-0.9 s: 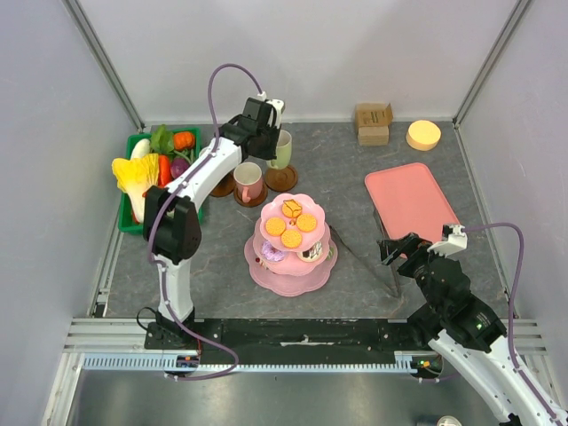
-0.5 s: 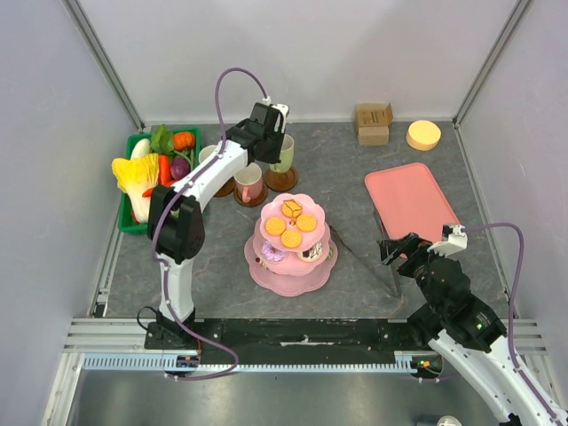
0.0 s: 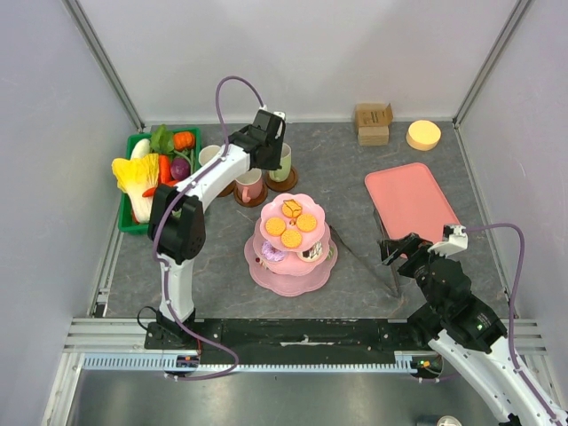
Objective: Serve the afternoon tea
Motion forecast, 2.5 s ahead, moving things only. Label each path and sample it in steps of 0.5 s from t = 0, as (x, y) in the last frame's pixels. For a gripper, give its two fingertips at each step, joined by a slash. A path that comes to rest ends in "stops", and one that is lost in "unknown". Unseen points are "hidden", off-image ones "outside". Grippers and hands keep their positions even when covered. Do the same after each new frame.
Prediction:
robot's left gripper: (275, 166)/(275, 166) (276, 169)/(276, 169) (275, 170)/(278, 170) (270, 165)/(282, 166) (264, 155)/(289, 158) (214, 167)/(246, 162)

